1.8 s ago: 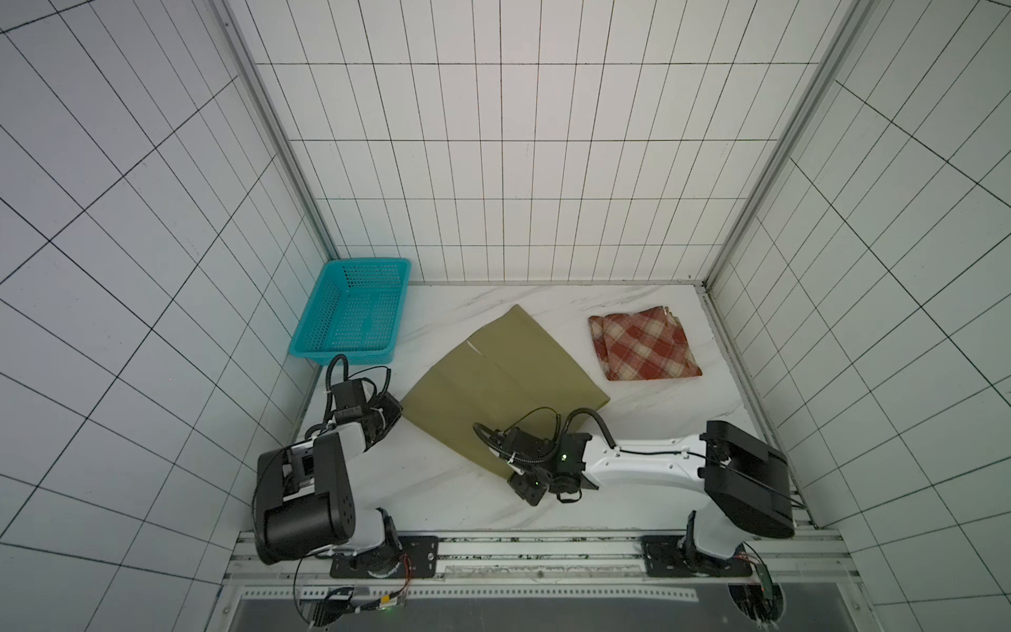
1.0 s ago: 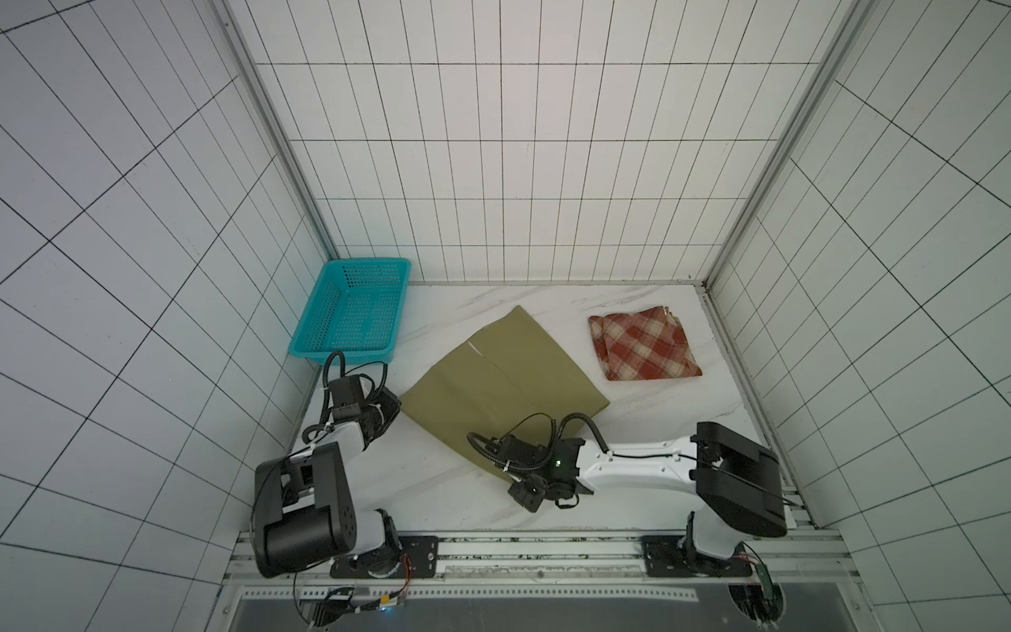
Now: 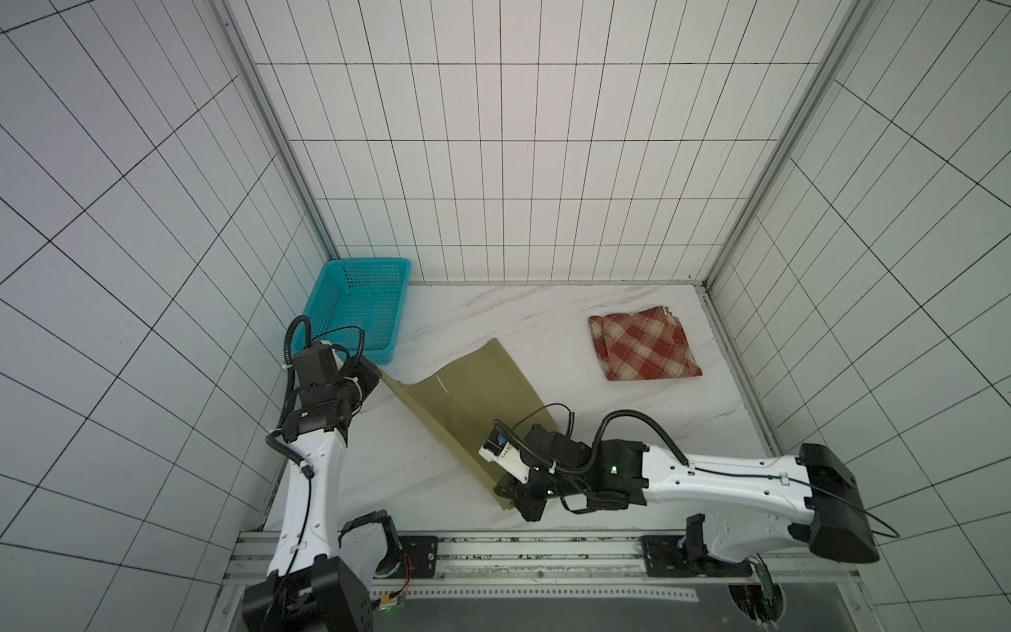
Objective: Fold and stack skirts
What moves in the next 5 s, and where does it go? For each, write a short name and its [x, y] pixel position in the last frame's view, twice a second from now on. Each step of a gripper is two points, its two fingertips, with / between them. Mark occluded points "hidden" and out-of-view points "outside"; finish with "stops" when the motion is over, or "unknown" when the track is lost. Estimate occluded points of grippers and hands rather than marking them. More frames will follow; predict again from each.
olive green skirt: [479, 416] [485, 423] [494, 420] [498, 417] [502, 414] [513, 393] [504, 401] [486, 413] [491, 414] [497, 416] [500, 415]
robot's left gripper: [375, 367]/[375, 366] [423, 351]/[423, 351] [457, 341]/[457, 341] [473, 336]/[473, 336] [475, 337]/[475, 337] [435, 308]/[436, 307] [398, 349]/[398, 349] [383, 356]/[383, 355] [422, 334]/[423, 334] [471, 332]/[472, 332] [483, 335]/[484, 335]
robot's right gripper: [496, 492]/[497, 490] [524, 480]/[525, 478] [548, 463]/[550, 463] [558, 455]/[559, 454] [564, 454]/[565, 453] [552, 438]/[553, 437] [522, 477]/[523, 476] [506, 496]/[506, 495] [524, 466]/[525, 465] [554, 453]/[555, 453] [562, 453]/[563, 453]

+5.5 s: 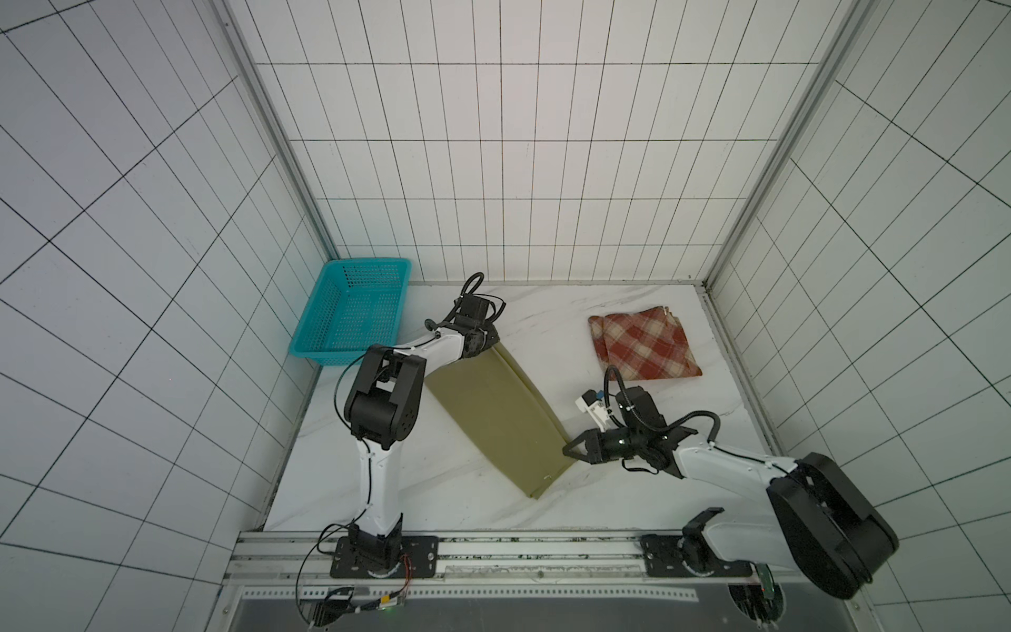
olive green skirt: [502, 414] [504, 412] [505, 411] [507, 410] [512, 407] [518, 403] [525, 399] stops
robot's left gripper: [487, 338]/[487, 338] [490, 335]/[491, 334] [495, 337]/[496, 337] [500, 333]/[501, 333] [507, 328]/[507, 327] [510, 324]/[510, 324] [519, 326]/[519, 326] [520, 321]/[527, 315] [513, 329]/[518, 324] [507, 369]/[512, 365] [506, 376]/[511, 373]
robot's right gripper: [563, 452]/[564, 452] [564, 454]/[564, 454] [564, 455]/[565, 455] [564, 457]/[565, 457] [566, 455]/[567, 455] [575, 442]/[576, 442] [582, 443]/[583, 443] [581, 440]/[588, 443] [585, 438]/[594, 441] [574, 441]/[586, 442] [570, 427]/[583, 428]

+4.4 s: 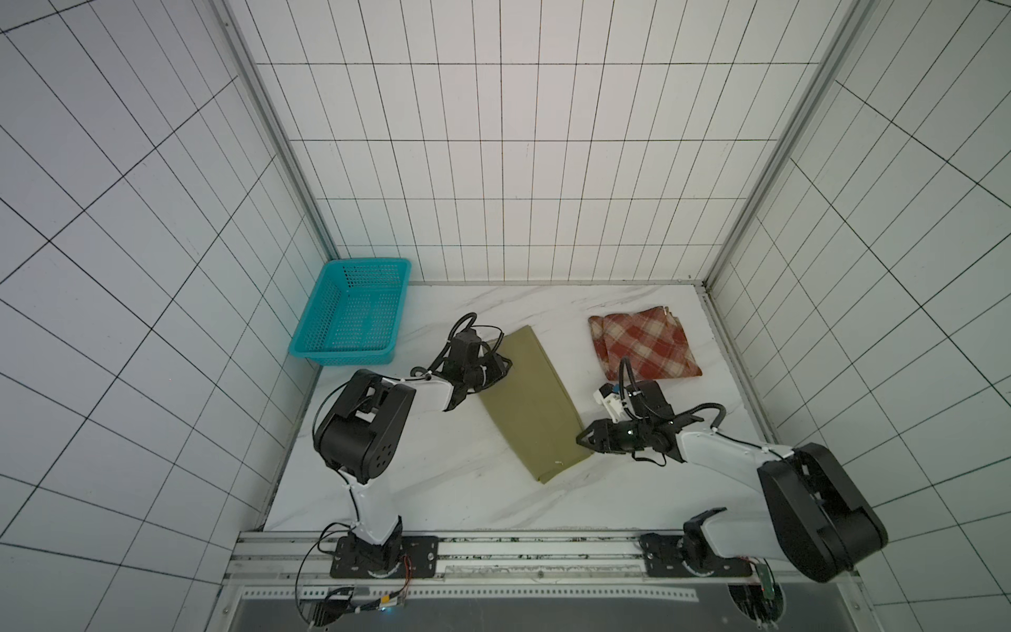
olive green skirt: [529, 400] [529, 400] [530, 399] [531, 398] [532, 397] [531, 397] [528, 397] [514, 402] [504, 406] stops
robot's left gripper: [506, 368]/[512, 363] [506, 375]/[511, 372] [507, 376]/[512, 373] [503, 376]/[509, 373] [502, 375]/[506, 372] [498, 362]/[499, 362] [489, 370]/[489, 370] [464, 400]/[464, 400] [475, 399]/[476, 399] [499, 403]/[500, 403] [501, 404]/[502, 403]
robot's right gripper: [576, 441]/[587, 442] [571, 428]/[584, 428] [573, 431]/[578, 431] [575, 419]/[577, 419] [578, 419]/[590, 419] [561, 410]/[563, 410] [555, 426]/[557, 426] [550, 401]/[552, 401] [547, 389]/[548, 388] [550, 412]/[552, 411] [558, 417]/[559, 417]

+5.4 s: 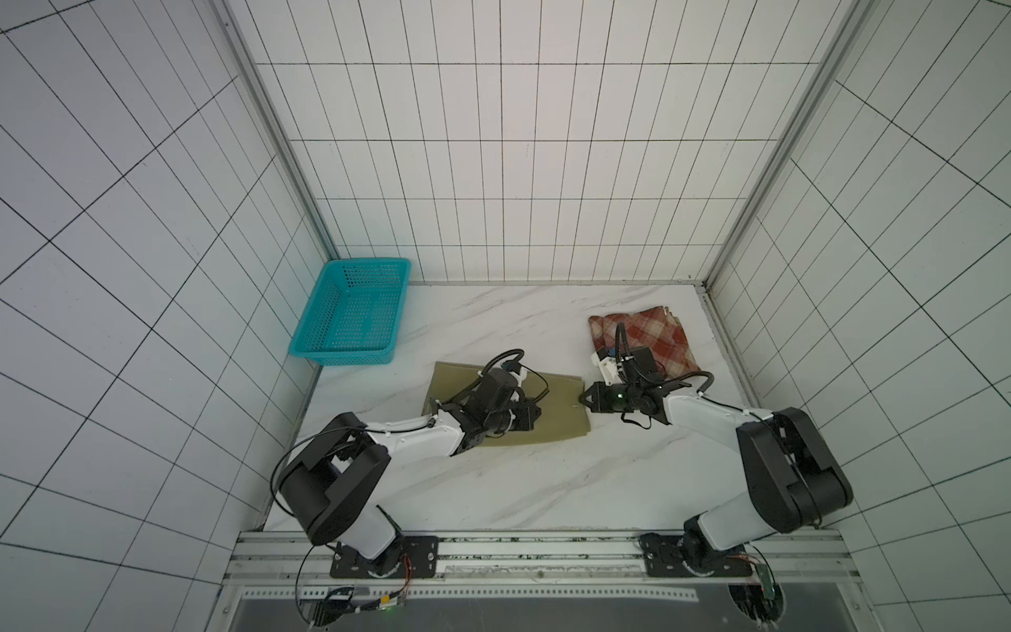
robot's left gripper: [540, 412]/[540, 412] [564, 431]/[564, 431] [572, 424]/[572, 424] [574, 432]/[575, 432] [578, 423]/[578, 423] [565, 402]/[565, 402] [555, 412]/[556, 412] stops
robot's right gripper: [579, 399]/[580, 399] [581, 394]/[582, 394] [581, 379]/[582, 379] [577, 393]/[578, 393] [577, 371]/[588, 373] [585, 384]/[599, 387] [583, 411]/[596, 416] [572, 410]/[583, 414] [568, 408]/[576, 412] [573, 405]/[585, 410] [567, 399]/[578, 403]

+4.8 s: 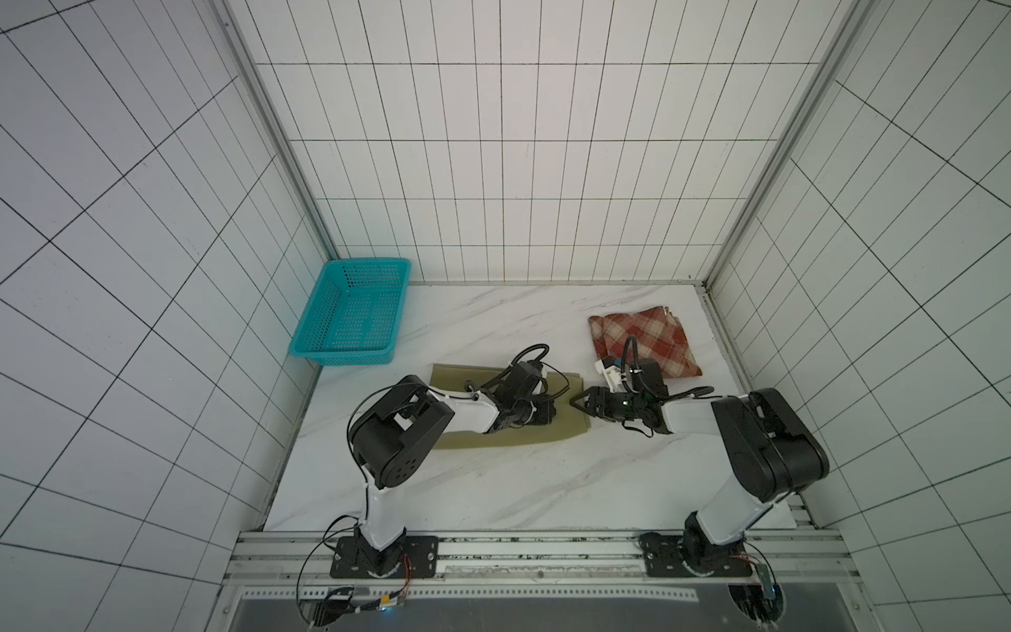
olive green skirt: [504, 406] [504, 406] [506, 405] [514, 407] [528, 412] [543, 418] stops
robot's left gripper: [555, 413]/[556, 413] [555, 413]/[556, 413] [554, 413]/[555, 413] [523, 394]/[524, 394] [522, 415]/[523, 415] [561, 434]/[561, 434] [564, 432]/[564, 432] [551, 418]/[552, 418] [529, 445]/[529, 444] [538, 438]/[539, 438] [530, 432]/[531, 432]
robot's right gripper: [571, 402]/[583, 406] [564, 401]/[573, 404] [568, 406]/[569, 407] [582, 391]/[584, 391] [599, 388]/[601, 389] [602, 371]/[605, 372] [568, 382]/[570, 382] [566, 377]/[569, 377] [566, 377]/[569, 377] [553, 388]/[556, 388] [542, 405]/[544, 405]

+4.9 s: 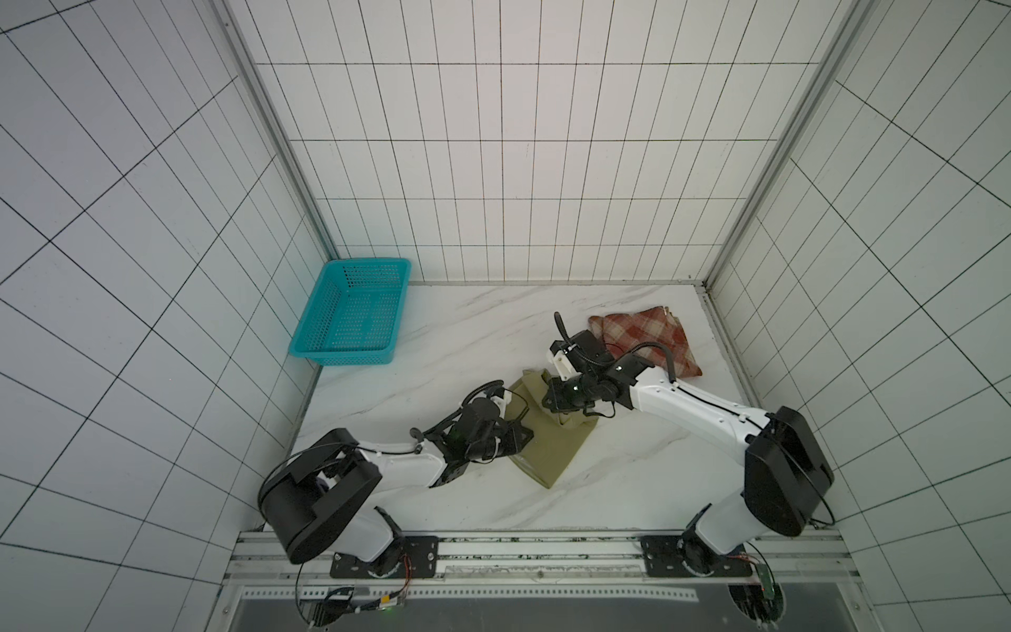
robot's left gripper: [532, 435]/[533, 435] [518, 444]/[519, 444] [512, 447]/[513, 447] [509, 442]/[509, 442] [492, 425]/[492, 425] [481, 420]/[481, 419] [479, 421]/[480, 421] [480, 421]/[480, 421] [507, 400]/[507, 400] [521, 408]/[522, 408] [517, 416]/[517, 416]
robot's right gripper: [543, 404]/[546, 404] [536, 412]/[539, 412] [535, 413]/[537, 413] [536, 413]/[538, 412] [534, 424]/[536, 423] [527, 433]/[530, 431] [515, 441]/[530, 433] [505, 434]/[524, 425] [537, 419]/[539, 418] [533, 438]/[534, 438] [523, 460]/[525, 460]

